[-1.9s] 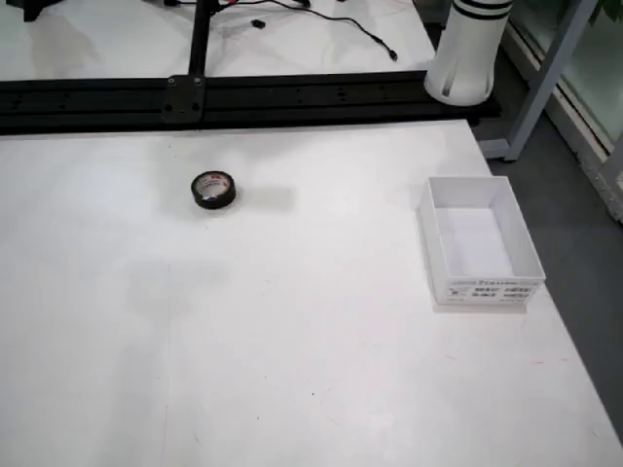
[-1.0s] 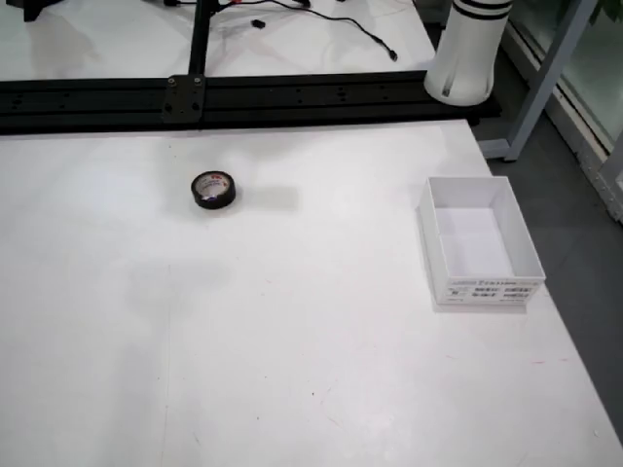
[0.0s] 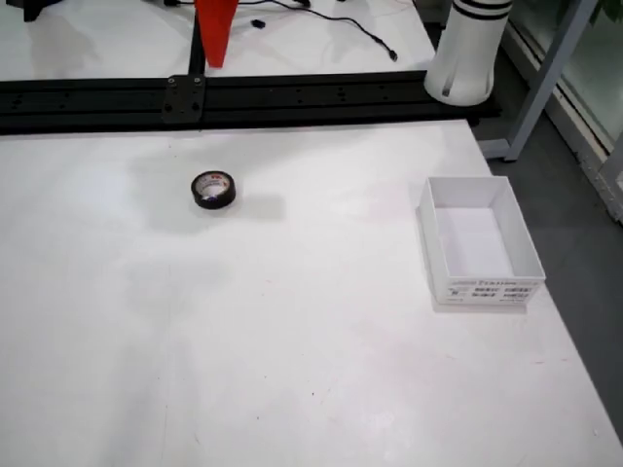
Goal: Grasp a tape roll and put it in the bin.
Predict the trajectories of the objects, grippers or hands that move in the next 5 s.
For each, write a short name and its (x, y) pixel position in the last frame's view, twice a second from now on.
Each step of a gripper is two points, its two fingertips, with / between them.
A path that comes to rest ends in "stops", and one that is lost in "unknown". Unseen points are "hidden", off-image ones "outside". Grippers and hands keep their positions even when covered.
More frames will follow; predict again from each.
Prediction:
black tape roll: (213, 190) (213, 190) (213, 190) (213, 190) (213, 190) (213, 192) (215, 193) (217, 193) (224, 182) (295, 161) (414, 138)
red-fingered gripper: (216, 66)/(219, 52) (213, 114)/(215, 92) (218, 149)/(219, 125) (221, 172)/(220, 149) (221, 190)/(219, 169) (218, 207)/(217, 193) (219, 207)/(218, 197) (221, 204)/(220, 194) (230, 190)/(227, 182) (309, 165)/(301, 159) (439, 139)/(422, 131)

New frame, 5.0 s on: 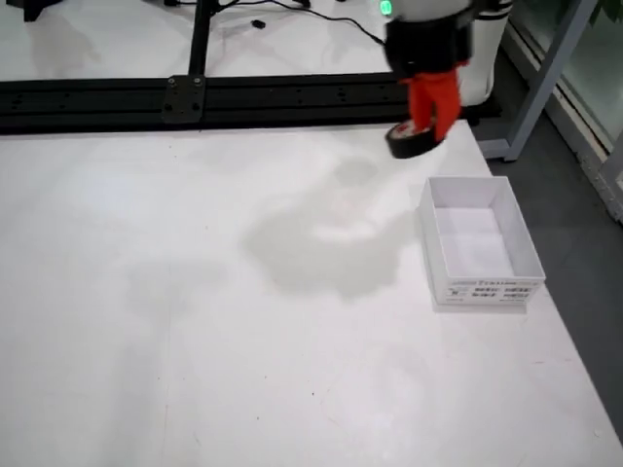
black tape roll: (414, 138) (470, 143) (479, 174) (480, 205) (488, 229) (497, 252) (496, 250) (495, 251) (494, 253) stops
red-fingered gripper: (439, 139)/(422, 131) (498, 144)/(481, 136) (505, 178)/(488, 173) (505, 210)/(488, 205) (494, 224)/(481, 222) (481, 234)/(472, 235) (460, 190)/(453, 190) (396, 113)/(391, 112) (306, 34)/(303, 33) outside outside

